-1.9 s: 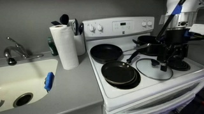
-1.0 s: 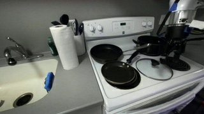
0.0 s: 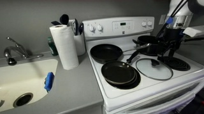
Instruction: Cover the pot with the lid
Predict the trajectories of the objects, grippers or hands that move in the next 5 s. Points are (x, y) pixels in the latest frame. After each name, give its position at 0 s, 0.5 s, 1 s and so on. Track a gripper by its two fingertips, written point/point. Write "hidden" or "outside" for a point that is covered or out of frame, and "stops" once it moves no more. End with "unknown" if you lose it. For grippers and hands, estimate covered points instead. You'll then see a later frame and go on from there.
robot gripper: (160, 60)/(170, 58) (160, 60)/(170, 58) (158, 57)/(170, 55) (154, 59)/(166, 57) (150, 60)/(161, 59) (147, 62)/(159, 60) (148, 63)/(160, 61) (150, 65)/(160, 62) (151, 66)/(159, 63) (152, 66)/(158, 64) (152, 66)/(157, 64)

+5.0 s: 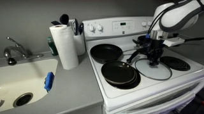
glass lid with black knob: (153, 69) (153, 68) (156, 64) (159, 58) (161, 47) (164, 37) (163, 31) (157, 33) (151, 35) stops
robot gripper: (152, 66)/(157, 64) (151, 64)/(156, 62) (153, 60)/(158, 58) (155, 53)/(160, 52) (159, 43)/(163, 41) (162, 32)/(166, 31) (160, 27)/(165, 26) (156, 30)/(160, 29) (150, 32)/(154, 31) stops

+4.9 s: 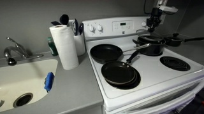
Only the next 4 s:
glass lid with black knob: (150, 35) (152, 37) (154, 38) (155, 39) (156, 40) (156, 41) (155, 40) (153, 40) (152, 39)
black pot: (151, 45) (151, 45) (152, 45) (153, 46) (154, 47) (155, 47) (154, 46) (153, 45) (152, 45)
robot gripper: (149, 32)/(153, 31) (150, 34)/(154, 33) (153, 34)/(157, 34) (155, 35)/(159, 34) (156, 36)/(159, 35) (155, 37)/(159, 36) (153, 37)/(157, 36) (152, 37)/(156, 36) (151, 37)/(155, 36)

